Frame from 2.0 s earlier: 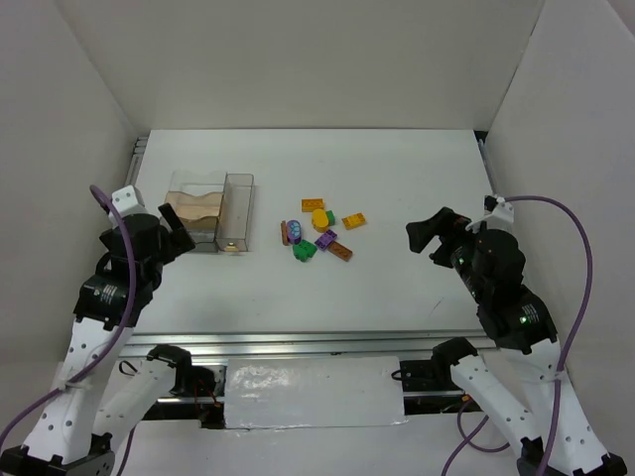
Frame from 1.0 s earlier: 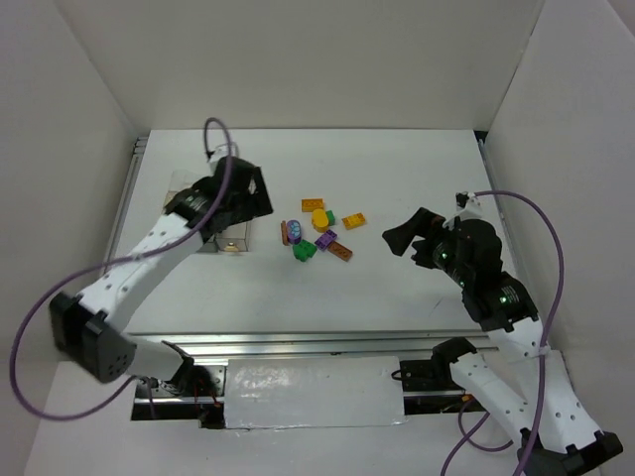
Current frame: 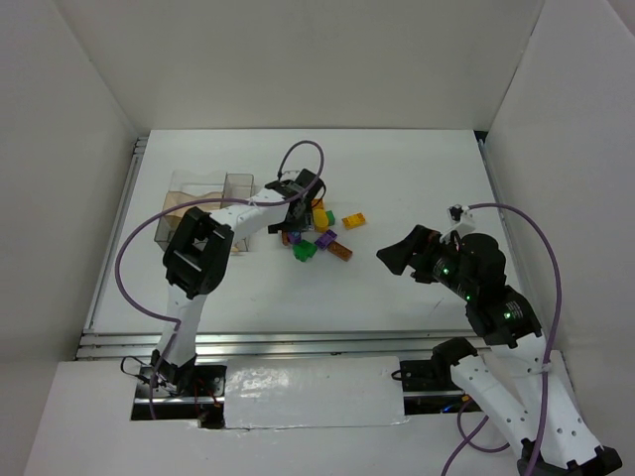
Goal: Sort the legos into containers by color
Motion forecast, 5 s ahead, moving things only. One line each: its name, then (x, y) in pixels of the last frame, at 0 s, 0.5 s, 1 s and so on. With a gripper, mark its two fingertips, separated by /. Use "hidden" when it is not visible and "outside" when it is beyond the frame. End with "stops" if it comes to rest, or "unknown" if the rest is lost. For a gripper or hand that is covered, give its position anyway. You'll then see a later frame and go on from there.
brown flat lego plate: (285, 233) (281, 234) hidden (326, 260) hidden (333, 267) (335, 292) (331, 297) (332, 300) (312, 271) hidden
purple rounded lego: (294, 231) (290, 234) (318, 220) (332, 266) hidden (337, 276) (340, 304) (337, 308) (337, 310) (336, 304) (323, 267)
robot's left gripper: (276, 231)/(300, 229) (278, 232)/(296, 231) (307, 219)/(325, 228) (327, 256)/(339, 276) (333, 258)/(344, 280) (319, 250)/(340, 282) (318, 269)/(327, 305) (329, 289)/(334, 313) (331, 300)/(333, 315) (310, 263)/(316, 278) (194, 190)/(210, 186)
robot's right gripper: (378, 251)/(404, 258) (373, 252)/(399, 257) (373, 231)/(395, 238) (333, 255)/(354, 257) (330, 266)/(340, 267) (337, 266)/(346, 264) (339, 303)/(339, 289) (335, 309)/(334, 294) (336, 312)/(334, 297) (335, 304)/(337, 291) (323, 262)/(332, 257)

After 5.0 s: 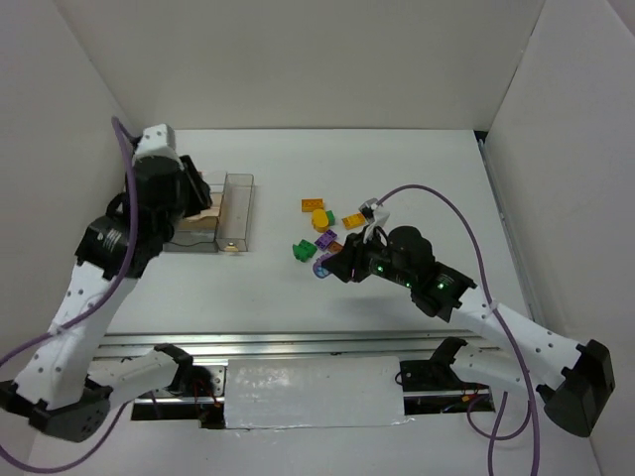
brown flat lego plate: hidden (187, 205) (196, 171) (201, 177) (206, 186) (209, 190) stops
purple rounded lego: (323, 267) (324, 271) (335, 280) (332, 280) (329, 280) (307, 258) (257, 218) (239, 214) (236, 209) stops
robot's left gripper: (194, 190)/(209, 186) (178, 206)/(187, 196) (186, 172)/(193, 162) (189, 173)/(195, 163) (187, 185)/(202, 162) (188, 179)/(213, 155) (135, 259)/(168, 236) (144, 254)/(177, 235) (145, 253)/(180, 235) (155, 251)/(189, 235) (160, 250)/(195, 236)
robot's right gripper: (323, 262)/(332, 257) (324, 266)/(333, 262) (335, 277)/(343, 272) (334, 280)/(342, 275) (334, 280)/(342, 276) (299, 244)/(310, 242) (248, 210)/(260, 209) (234, 210)/(245, 210) (227, 211)/(251, 209) (300, 207)/(327, 211) (322, 224)/(345, 229)

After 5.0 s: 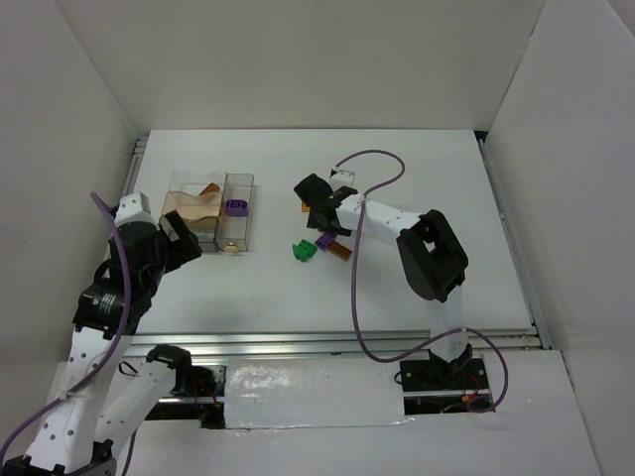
purple rectangular lego: (325, 239) (325, 239) (323, 241) (320, 240) (312, 231) (265, 220) (237, 226) (233, 229) (233, 229) hidden hidden
robot's left gripper: (160, 250)/(195, 236) (161, 250)/(196, 236) (162, 250)/(197, 236) (163, 250)/(197, 236) (163, 250)/(197, 236) (155, 250)/(190, 235) (152, 251)/(187, 235) (156, 249)/(191, 235) (227, 245)/(260, 241) (269, 247)/(299, 240) (280, 253)/(303, 247)
robot's right gripper: (322, 224)/(345, 229) (319, 228)/(341, 233) (320, 232)/(335, 235) (319, 234)/(330, 236) (312, 225)/(324, 227) (252, 202)/(265, 203) (223, 210)/(240, 210) (249, 214)/(274, 214) (326, 223)/(358, 229) (348, 236)/(379, 242) (348, 246)/(379, 250)

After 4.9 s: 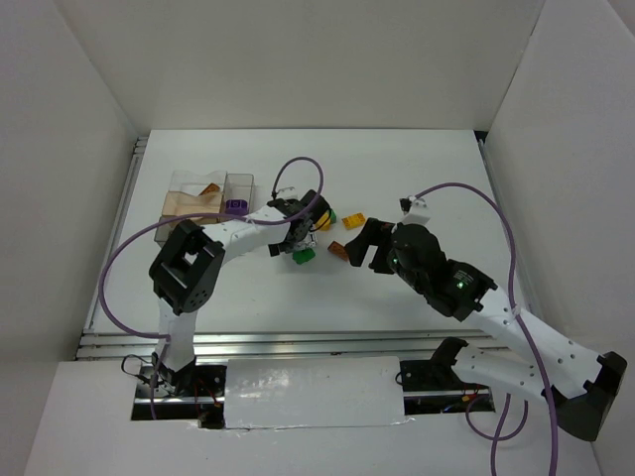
green square lego: (299, 255) (297, 258) (293, 260) (290, 262) (290, 262) (287, 263) (265, 258) hidden (187, 212) (192, 213) (185, 215)
robot's left gripper: (277, 252)/(302, 246) (288, 251)/(300, 248) (279, 256)/(297, 251) (276, 256)/(294, 250) (277, 257)/(294, 252) (276, 260)/(289, 257) (259, 256)/(267, 252) (186, 218)/(192, 210) (176, 215)/(181, 207) (176, 215)/(188, 195) (195, 203)/(217, 180)
robot's right gripper: (347, 245)/(378, 250) (348, 247)/(378, 251) (346, 248)/(376, 252) (344, 253)/(374, 256) (344, 254)/(374, 256) stops

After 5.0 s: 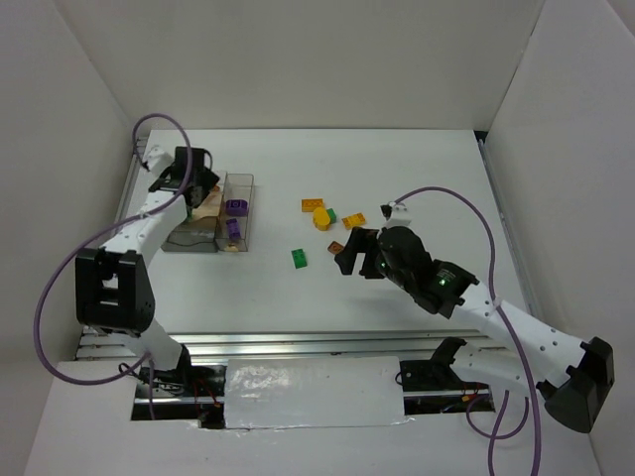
green rectangular lego: (299, 258) (299, 258) hidden hidden hidden (195, 209) (203, 209) hidden (210, 209) stops
yellow rounded lego: (320, 218) hidden hidden (320, 218) (320, 218) (320, 218) (320, 218) (320, 218) (318, 219) (322, 231) (295, 239)
small green lego: (330, 215) (330, 215) (330, 215) (330, 215) (330, 215) (330, 215) (330, 215) (330, 215) (329, 217) (332, 229) hidden
robot's left gripper: (188, 206)/(208, 182) (279, 250)/(310, 245) (284, 261)/(310, 257) (275, 251)/(287, 248) (186, 196)/(193, 185) (183, 207)/(188, 197) (178, 214)/(191, 189) (204, 206)/(231, 185) (195, 245)/(228, 236) (197, 250)/(230, 242) (240, 248)/(263, 237)
robot's right gripper: (337, 256)/(367, 257) (358, 245)/(390, 251) (355, 249)/(386, 254) (354, 254)/(385, 258) (341, 257)/(371, 259) (335, 258)/(364, 260) (332, 261)/(362, 263) (316, 205)/(346, 208) (310, 218)/(338, 213) (315, 226)/(336, 222) (276, 247)/(297, 233)

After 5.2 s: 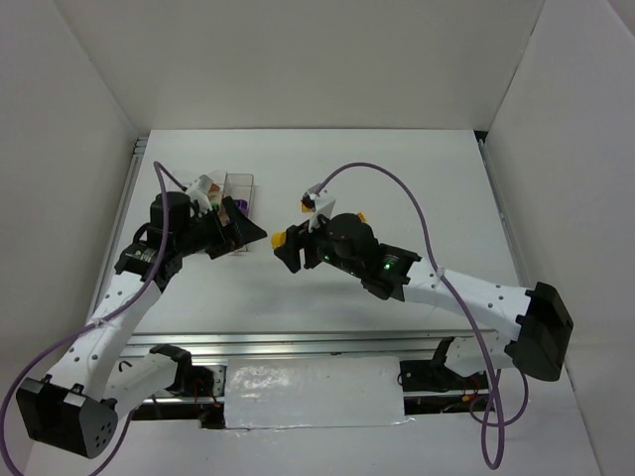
yellow rounded lego: (281, 241) (264, 250) hidden (260, 249) (264, 256) (267, 269) (267, 271) (269, 270) (206, 223) (181, 224) (184, 232)
small green lego: hidden hidden hidden hidden (279, 250) (281, 264) (281, 263) (309, 247) (326, 226) (331, 236) (331, 239)
robot's left gripper: (243, 243)/(265, 233) (251, 242)/(269, 235) (262, 242)/(270, 239) (263, 242)/(271, 240) (264, 243)/(269, 249) (269, 259)/(269, 269) (270, 258)/(270, 268) (270, 255)/(271, 265) (192, 217)/(203, 208) (163, 225)/(169, 213) (168, 234)/(177, 216)
robot's right gripper: (275, 250)/(296, 237) (260, 256)/(282, 241) (254, 252)/(276, 238) (256, 262)/(279, 241) (290, 283)/(299, 255) (284, 268)/(287, 250) (278, 274)/(279, 263) (307, 256)/(308, 247) (320, 232)/(328, 228) (325, 244)/(333, 240) (325, 246)/(333, 242)

